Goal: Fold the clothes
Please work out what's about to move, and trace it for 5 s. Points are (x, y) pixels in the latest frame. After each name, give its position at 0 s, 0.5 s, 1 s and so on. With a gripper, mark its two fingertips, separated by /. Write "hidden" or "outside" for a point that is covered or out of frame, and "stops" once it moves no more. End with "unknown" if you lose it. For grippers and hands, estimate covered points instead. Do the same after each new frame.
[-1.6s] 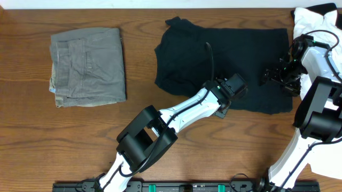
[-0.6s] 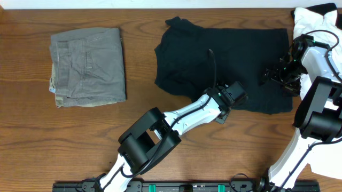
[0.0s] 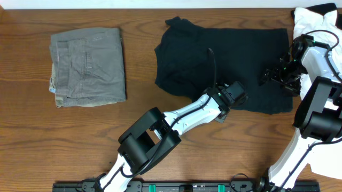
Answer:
dark navy T-shirt: (222, 67) (221, 67) (221, 68) (219, 71) (217, 74) stops
robot's left gripper: (218, 108)/(219, 109) (197, 108)/(197, 108) (185, 108)/(185, 109) (173, 124)/(173, 124) (164, 130)/(172, 135) (162, 94)/(172, 96) (158, 96)/(167, 96) (132, 73)/(140, 70) (115, 66)/(123, 62) (104, 65)/(113, 60) (102, 66)/(111, 60)
robot's right gripper: (262, 84)/(283, 95) (262, 85)/(283, 95) (262, 86)/(284, 96) (267, 90)/(290, 99) (269, 91)/(291, 100) (269, 85)/(292, 96) (268, 85)/(291, 96) (222, 89)/(233, 89) (175, 120)/(185, 108) (167, 133)/(175, 117) (166, 140)/(174, 124)

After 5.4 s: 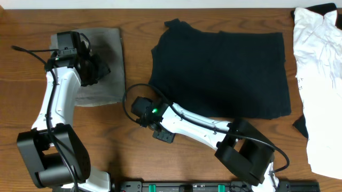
robot's left gripper: (102, 66)/(111, 60) (102, 66)/(111, 60) (103, 66)/(111, 60) (115, 65)/(123, 61) (121, 65)/(130, 61) (122, 65)/(131, 61) (117, 63)/(126, 59) (104, 62)/(112, 56) stops
robot's right gripper: (168, 137)/(172, 127) (170, 133)/(171, 131) (175, 122)/(175, 122) (195, 97)/(195, 97) (204, 88)/(204, 88) (210, 83)/(211, 82) (199, 83)/(201, 81) (171, 97)/(175, 90) (169, 101)/(177, 89) (172, 97)/(174, 93) (168, 87)/(168, 87)

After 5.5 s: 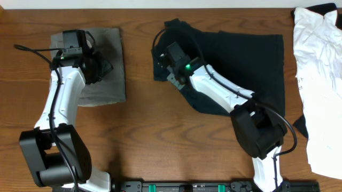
robot's left gripper: (104, 63)/(112, 58) (113, 61)/(122, 57) (141, 75)/(151, 75) (174, 85)/(183, 92) (178, 82)/(184, 88) (184, 75)/(191, 83) (186, 72)/(193, 79) (188, 83)/(194, 92) (188, 82)/(194, 90) (186, 79)/(192, 87) (188, 80)/(191, 85)
robot's right gripper: (179, 75)/(181, 73) (179, 71)/(187, 64) (202, 62)/(214, 59) (230, 71)/(254, 72) (234, 71)/(257, 73) stops

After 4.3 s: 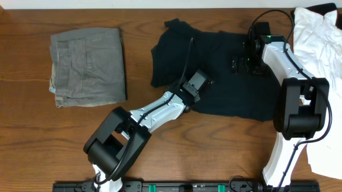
robot's left gripper: (188, 79)/(193, 88) (187, 80)/(191, 86) (190, 81)/(191, 81) (184, 84)/(185, 85) (183, 101)/(184, 103) (175, 96)/(185, 104) (163, 91)/(175, 87) (168, 91)/(179, 83) (164, 89)/(172, 80) (163, 91)/(169, 83) (162, 89)/(168, 83)

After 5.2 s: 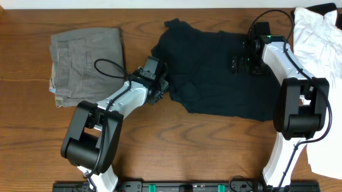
robot's left gripper: (162, 89)/(168, 82) (166, 84)/(168, 82) (158, 91)/(159, 91) (157, 92)/(158, 91) (153, 92)/(155, 92) (151, 92)/(154, 92) (150, 92)/(154, 92) (149, 91)/(153, 91) (141, 74)/(152, 75) (183, 87)/(192, 92) (187, 93)/(193, 98)
robot's right gripper: (234, 71)/(257, 73) (234, 71)/(257, 73) (234, 71)/(257, 73) (233, 67)/(256, 70) (236, 83)/(257, 86) (264, 96)/(282, 104) (269, 107)/(273, 109) (273, 89)/(278, 92) (272, 88)/(280, 92) stops

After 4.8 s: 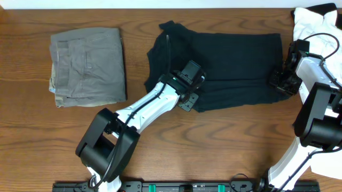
robot's left gripper: (188, 94)/(194, 99) (186, 93)/(192, 98) (182, 88)/(187, 92) (176, 82)/(181, 86) (192, 85)/(196, 88) (196, 89)/(200, 93) (195, 92)/(199, 96) (192, 90)/(200, 97) (195, 87)/(202, 93) (198, 90)/(205, 96) (199, 90)/(206, 96)

